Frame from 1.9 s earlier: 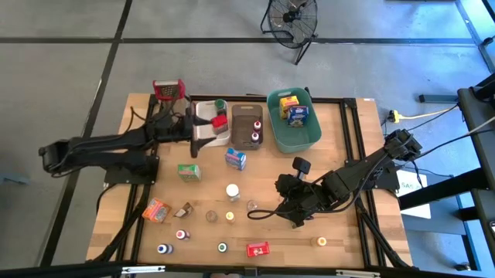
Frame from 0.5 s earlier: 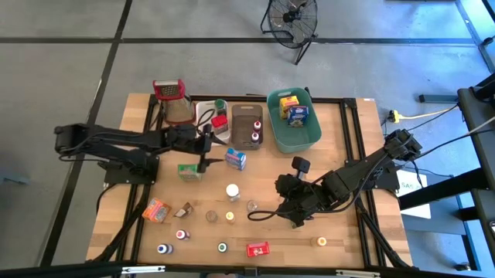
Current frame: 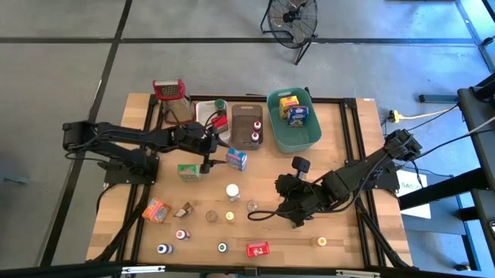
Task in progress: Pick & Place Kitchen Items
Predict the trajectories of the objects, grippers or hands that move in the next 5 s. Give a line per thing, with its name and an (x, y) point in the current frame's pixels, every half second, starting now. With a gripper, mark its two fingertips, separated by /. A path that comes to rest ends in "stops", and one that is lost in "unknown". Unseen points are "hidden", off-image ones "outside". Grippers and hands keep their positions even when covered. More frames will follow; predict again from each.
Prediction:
robot's left gripper: (230, 147)/(228, 162) (232, 146)/(230, 160) (237, 147)/(234, 161) (238, 151)/(235, 164) (237, 154)/(236, 161) (241, 153)/(239, 159) (241, 154)/(240, 161) stops
robot's right gripper: (276, 182)/(276, 181) (276, 182)/(276, 181) (275, 182)/(276, 181) (273, 184)/(273, 183) (273, 184)/(274, 183) (273, 182)/(274, 179) (265, 172)/(272, 160) (249, 170)/(254, 156) (245, 166)/(250, 152) (242, 165)/(246, 152) (243, 163)/(245, 155)

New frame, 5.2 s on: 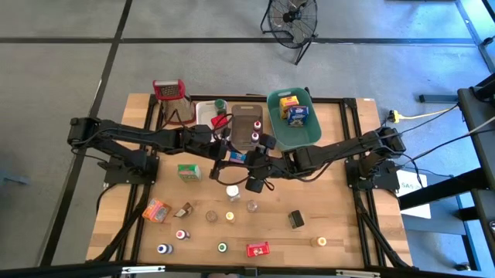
light blue and pink carton: (241, 158) (243, 160) (253, 159) (264, 140) (274, 122) (284, 108) (290, 111) (295, 115) (302, 123) (329, 123) (343, 111)
robot's left gripper: (244, 156)/(242, 164) (244, 155)/(241, 167) (243, 155)/(239, 168) (241, 157)/(237, 169) (240, 157)/(236, 170) stops
robot's right gripper: (243, 163)/(245, 155) (243, 163)/(246, 156) (256, 166)/(259, 159) (278, 154)/(282, 147) (286, 118)/(293, 114) (282, 111)/(289, 108) (286, 114)/(292, 111) (301, 121)/(307, 117) (306, 132)/(311, 126) (331, 126)/(337, 120) (346, 111)/(352, 109)

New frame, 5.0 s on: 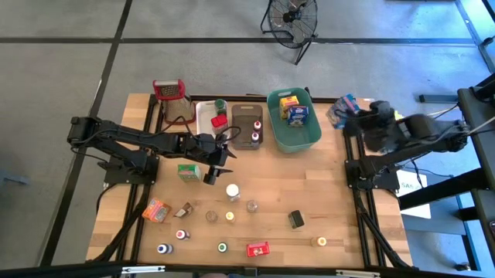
light blue and pink carton: (343, 111) (310, 118) (299, 116) (296, 118) (292, 122) (285, 131) (286, 129) (288, 129) (290, 130) stops
robot's right gripper: (346, 111)/(352, 109) (308, 120)/(315, 117) (299, 115)/(306, 114) (291, 121)/(298, 119) (290, 122)/(297, 120) (284, 134)/(289, 129) (289, 131)/(293, 126) (288, 133)/(292, 128) (291, 133)/(295, 128) (292, 133)/(297, 126) (291, 132)/(296, 124)

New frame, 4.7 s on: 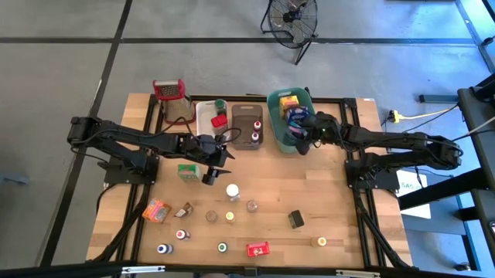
robot's left gripper: (235, 159)/(231, 171) (235, 159)/(231, 171) (235, 159)/(231, 171) (234, 160)/(231, 172) (235, 160)/(232, 172) (234, 160)/(232, 172) (236, 164)/(232, 177) (234, 181)/(227, 192) (235, 173)/(228, 190) (238, 184)/(228, 199) (237, 184)/(228, 199)
robot's right gripper: (292, 133)/(297, 126) (291, 131)/(296, 124) (288, 127)/(293, 118) (287, 152)/(285, 140) (288, 165)/(285, 154) (288, 168)/(284, 155) (289, 172)/(283, 151) stops

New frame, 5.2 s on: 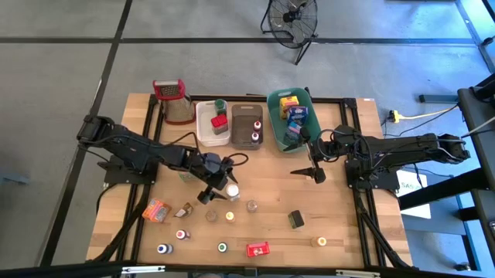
white-lidded spice jar: (233, 192) (233, 192) (233, 192) (233, 192) (233, 192) (233, 193) (233, 193) (233, 191) (219, 151) (206, 111) (204, 105)
robot's left gripper: (237, 184)/(228, 199) (239, 186)/(228, 200) (240, 185)/(228, 199) (240, 186)/(229, 199) (241, 187)/(229, 199) (240, 188)/(229, 198) (238, 190)/(230, 197) (238, 186)/(231, 194) (228, 139)/(227, 150) (206, 100)/(210, 109) (202, 99)/(208, 106)

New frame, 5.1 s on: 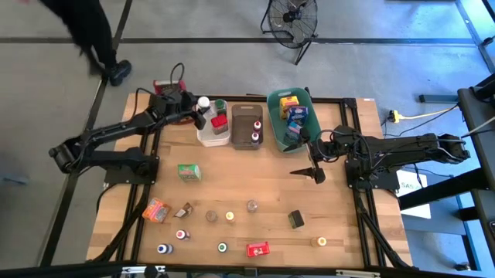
robot's left gripper: (203, 100)/(209, 107) (208, 104)/(213, 110) (209, 106)/(214, 113) (208, 108)/(214, 115) (208, 108)/(215, 115) (210, 103)/(217, 111) (212, 116)/(216, 126) (211, 128)/(213, 139) (211, 126)/(213, 137) (210, 123)/(213, 135) (210, 121)/(213, 138)

